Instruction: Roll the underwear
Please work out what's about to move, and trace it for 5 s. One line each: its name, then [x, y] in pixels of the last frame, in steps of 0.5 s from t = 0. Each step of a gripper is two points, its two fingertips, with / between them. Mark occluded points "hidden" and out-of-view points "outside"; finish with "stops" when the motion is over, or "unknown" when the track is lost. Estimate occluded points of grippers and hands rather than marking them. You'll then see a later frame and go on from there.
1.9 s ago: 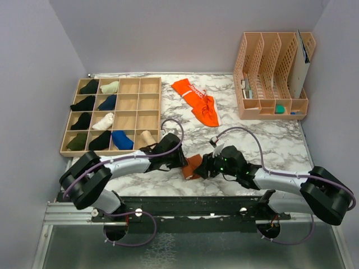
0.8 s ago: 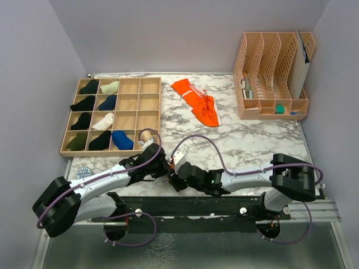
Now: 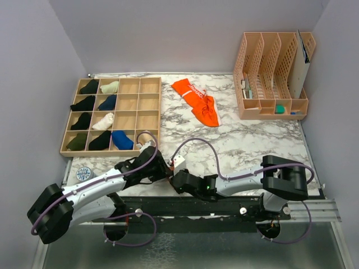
rust-brown underwear: [176, 175] [181, 177] [185, 179] [186, 179] [187, 179] [187, 179] hidden [189, 180] [191, 182] [189, 181] [184, 179]
robot's left gripper: [166, 175]/[172, 172] [165, 172]/[178, 167] [171, 177]/[183, 174] [177, 176]/[185, 174] [181, 175]/[185, 174] [180, 175]/[184, 174] [178, 176]/[183, 174] [172, 177]/[183, 173] [178, 179]/[188, 176] [187, 179]/[193, 177] [186, 178]/[189, 176]
robot's right gripper: [172, 181]/[173, 179] [178, 183]/[180, 182] [184, 183]/[185, 183] [183, 183]/[185, 183] [183, 182]/[192, 180] [176, 181]/[186, 175] [181, 180]/[185, 178] [186, 181]/[189, 180] [192, 182]/[194, 182] [190, 182]/[192, 183] [188, 182]/[194, 182]

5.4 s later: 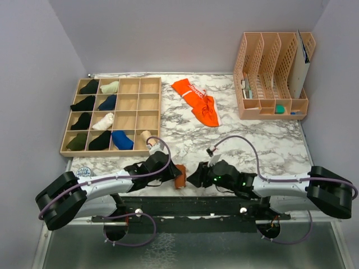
rust-brown underwear: [180, 177] [176, 177] [177, 177] [179, 177] [182, 176] [183, 171] [176, 152] [153, 128] [132, 117] [126, 118] [126, 120]
robot's left gripper: [177, 174]/[181, 173] [172, 174]/[176, 172] [170, 175]/[177, 171] [170, 177]/[181, 171] [181, 174]/[189, 171] [184, 171]/[186, 171] [179, 150]/[181, 149] [150, 119]/[152, 118] [126, 111]/[127, 110] [125, 114]/[126, 113] [123, 120]/[124, 118]
robot's right gripper: [187, 178]/[193, 176] [175, 183]/[182, 179] [178, 183]/[181, 182] [182, 184]/[184, 184] [184, 184]/[185, 184] [182, 183]/[189, 183] [197, 174]/[206, 174] [199, 179]/[210, 177] stops

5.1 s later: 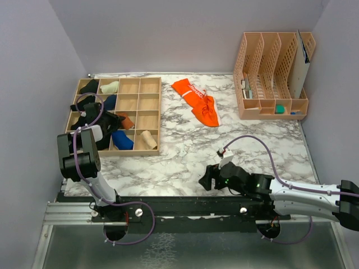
bright orange boxer briefs with white trim: [198, 103] [198, 103] [198, 103] [198, 103] [198, 103] [198, 103] [198, 104] [199, 111] [203, 142] [203, 162] [202, 165]
robot's left gripper: [123, 120]/[124, 118] [126, 119]/[127, 116] [122, 121]/[128, 109] [118, 121]/[125, 107] [122, 107]/[131, 97] [124, 113]/[133, 104] [119, 105]/[131, 95] [126, 118]/[138, 109] [142, 125]/[154, 121] [148, 143]/[158, 141] [149, 150]/[159, 147]
robot's right gripper: [200, 180]/[212, 176] [200, 178]/[213, 174] [201, 178]/[215, 172] [202, 168]/[217, 163] [207, 156]/[218, 155] [196, 120]/[209, 120] [200, 102]/[214, 102] [203, 105]/[204, 105] [201, 144]/[201, 144] [199, 189]/[201, 185] [206, 171]/[217, 169]

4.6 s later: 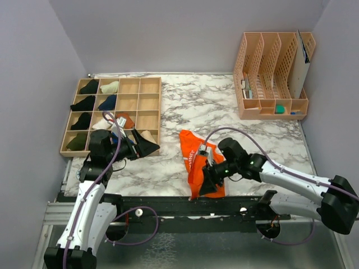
robot's left gripper: [149, 148]/[159, 146] [149, 150]/[159, 147] [148, 151]/[159, 147] [145, 151]/[156, 146] [146, 151]/[158, 146] [167, 133]/[181, 136] [195, 121]/[203, 132] [192, 135]/[196, 147] [197, 134]/[199, 144] [195, 142]/[196, 145] [199, 133]/[199, 133]
robot's right gripper: [199, 192]/[202, 187] [204, 174]/[214, 173] [185, 191]/[196, 186] [193, 190]/[204, 187] [199, 183]/[203, 182] [205, 181]/[205, 181] [209, 182]/[209, 182] [208, 182]/[208, 182] [210, 183]/[210, 183] [210, 183]/[210, 183] [212, 177]/[213, 177]

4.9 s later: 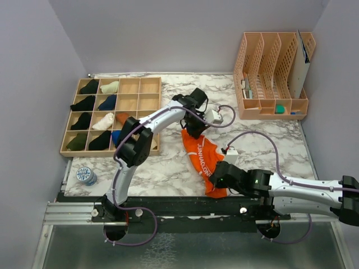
bright orange boxer briefs with white trim: [205, 162] [199, 145] [198, 149] [203, 142] [208, 135] [202, 151] [207, 143] [212, 136] [213, 136] [214, 137] [214, 142]
robot's left gripper: [198, 138]/[198, 138] [189, 118]/[189, 118] [178, 117]/[178, 117] [186, 127]/[186, 127] [186, 122]/[186, 122] [178, 131]/[178, 131] [190, 124]/[190, 124] [182, 105]/[195, 106] [186, 116]/[198, 119] [192, 136]/[204, 137] [187, 151]/[200, 152]
robot's right gripper: [210, 178]/[210, 178] [216, 165]/[216, 165] [215, 154]/[216, 154] [232, 139]/[232, 139] [232, 132]/[232, 132] [236, 143]/[236, 143] [232, 136]/[232, 136] [236, 124]/[244, 125] [233, 134]/[239, 136] [225, 155]/[229, 156] [231, 160]/[235, 162]

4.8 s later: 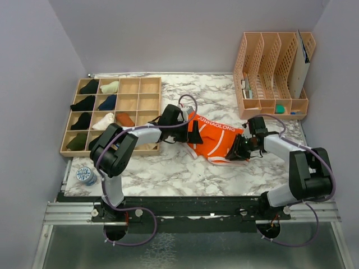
bright orange boxer briefs with white trim: [216, 139] [210, 145] [206, 150] [207, 147] stops
robot's left gripper: [190, 141]/[202, 142] [185, 158]/[200, 159] [181, 144]/[194, 143] [169, 144]/[181, 144] [168, 145]/[182, 144] [170, 146]/[184, 146] [170, 147]/[185, 146] [170, 145]/[184, 144] [176, 135]/[189, 133] [218, 122]/[231, 122] [234, 124]/[244, 124]
robot's right gripper: [227, 157]/[231, 159] [226, 146]/[227, 146] [205, 143]/[205, 143] [206, 132]/[206, 132] [229, 125]/[233, 127] [243, 147]/[250, 150] [244, 151]/[250, 154] [244, 154]/[249, 157] [246, 156]/[247, 157] stops

